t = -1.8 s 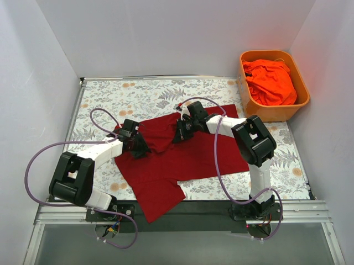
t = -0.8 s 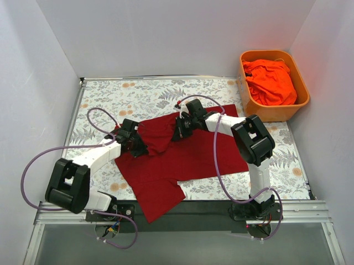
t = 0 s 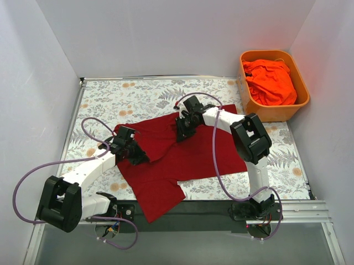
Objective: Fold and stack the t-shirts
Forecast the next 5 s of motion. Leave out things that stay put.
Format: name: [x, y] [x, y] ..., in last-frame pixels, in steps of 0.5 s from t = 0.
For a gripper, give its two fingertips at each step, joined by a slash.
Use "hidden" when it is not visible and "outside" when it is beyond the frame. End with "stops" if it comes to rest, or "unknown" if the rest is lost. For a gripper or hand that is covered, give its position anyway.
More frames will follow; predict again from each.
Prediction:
robot's left gripper: [148, 160]/[150, 158] [142, 156]/[150, 149] [127, 139]/[136, 132] [119, 140]/[129, 134] [113, 139]/[124, 133] [113, 140]/[124, 134] [113, 140]/[124, 134] [115, 142]/[126, 136] [119, 132]/[128, 126] [120, 132]/[122, 131] [105, 127]/[111, 123]
robot's right gripper: [177, 141]/[180, 140] [197, 121]/[202, 121] [178, 144]/[182, 143] [174, 144]/[178, 144] [174, 144]/[177, 144] [176, 147]/[176, 147] [179, 144]/[180, 144] [182, 144]/[186, 143] [203, 115]/[209, 115] [212, 115]/[218, 115] [212, 114]/[219, 114]

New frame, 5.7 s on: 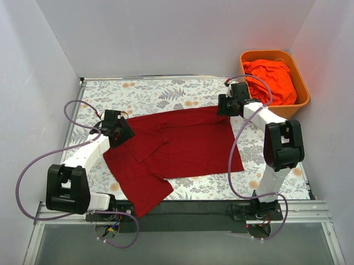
robot's left gripper: [121, 142]/[131, 135] [124, 146]/[133, 140] [125, 148]/[131, 145] [124, 150]/[128, 148] [128, 148]/[135, 143] [130, 150]/[135, 146] [131, 150]/[134, 147] [131, 149]/[132, 148] [127, 150]/[129, 149] [124, 150]/[127, 148] [114, 128]/[123, 122]
robot's right gripper: [218, 114]/[226, 114] [227, 121]/[233, 121] [226, 122]/[228, 122] [229, 124]/[232, 124] [210, 119]/[216, 117] [181, 134]/[186, 132] [178, 136]/[183, 133] [176, 131]/[182, 128] [176, 128]/[182, 125] [197, 120]/[203, 118] [213, 112]/[218, 111]

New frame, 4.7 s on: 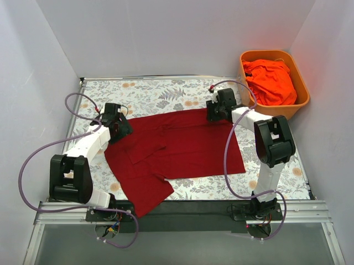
dark red t-shirt: [170, 151] [170, 151] [168, 149] [166, 147] stops
robot's left gripper: [117, 140]/[129, 133] [115, 132]/[123, 127] [107, 124]/[114, 118] [107, 121]/[115, 114] [120, 122]/[128, 117] [119, 128]/[126, 124] [118, 127]/[129, 120] [111, 141]/[122, 133] [111, 168]/[120, 158] [114, 170]/[118, 166] [116, 167]/[118, 165]
robot's right gripper: [207, 118]/[213, 117] [217, 111]/[222, 110] [221, 106]/[227, 107] [221, 107]/[227, 107] [218, 110]/[224, 110] [221, 119]/[227, 119] [223, 118]/[229, 119] [219, 128]/[228, 129] [227, 149]/[237, 149] [230, 155]/[241, 156] [235, 164]/[243, 165]

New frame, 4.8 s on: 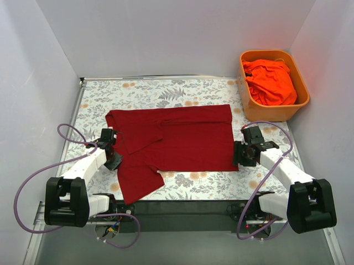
dark red t-shirt: [166, 145] [166, 144] [166, 142] [165, 137] [165, 133] stops
robot's left gripper: [116, 167]/[118, 166] [116, 165]/[118, 163] [116, 164]/[117, 162] [111, 147]/[112, 145] [111, 140]/[112, 138] [114, 138]/[115, 137] [113, 140]/[119, 134] [106, 147]/[117, 135] [111, 167]/[121, 155] [115, 165]/[122, 157] [120, 158]/[121, 156]
robot's right gripper: [234, 164]/[243, 164] [234, 167]/[242, 168] [237, 169]/[238, 169] [236, 145]/[238, 145] [234, 130]/[235, 130] [232, 127]/[233, 127] [230, 129]/[235, 129] [190, 127]/[198, 123] [151, 165]/[154, 157] [146, 167]/[147, 160] [147, 162]/[147, 161]

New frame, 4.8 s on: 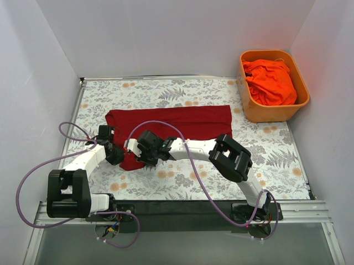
dark red t-shirt: [164, 131] [166, 129] [168, 128] [168, 128] [168, 128] [168, 128] [168, 128] [168, 128] [168, 132] [169, 138] [169, 138]
robot's left gripper: [122, 161]/[123, 160] [119, 129]/[120, 128] [124, 123]/[125, 122] [125, 118]/[126, 117] [128, 113]/[129, 112] [121, 116]/[131, 105] [101, 146]/[111, 133] [103, 152]/[112, 141] [104, 149]/[105, 147] [93, 162]/[99, 150] [112, 138]/[122, 127]
robot's right gripper: [146, 163]/[146, 162] [146, 139]/[146, 139] [154, 123]/[154, 122] [156, 119]/[156, 118] [159, 115]/[160, 113] [167, 117]/[174, 110] [210, 128]/[218, 127] [222, 143]/[228, 144] [229, 143]/[234, 145] [227, 148]/[234, 150] [191, 129]/[198, 125]

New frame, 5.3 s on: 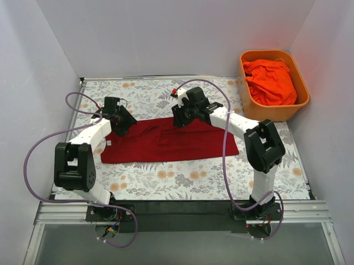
robot's left gripper: [127, 131]/[135, 124] [129, 133]/[136, 127] [133, 126]/[136, 123] [127, 127]/[130, 123] [119, 125]/[127, 115] [118, 149]/[126, 140] [112, 152]/[119, 142] [109, 139]/[117, 129] [112, 134]/[117, 128] [108, 129]/[118, 119] [125, 110]/[134, 108]
robot's right gripper: [173, 124]/[178, 121] [167, 128]/[171, 124] [164, 126]/[168, 122] [161, 126]/[165, 122] [160, 127]/[164, 123] [163, 129]/[167, 127] [175, 127]/[179, 125] [187, 123]/[191, 122] [218, 126]/[224, 126] [219, 127]/[225, 128] [204, 133]/[211, 132]

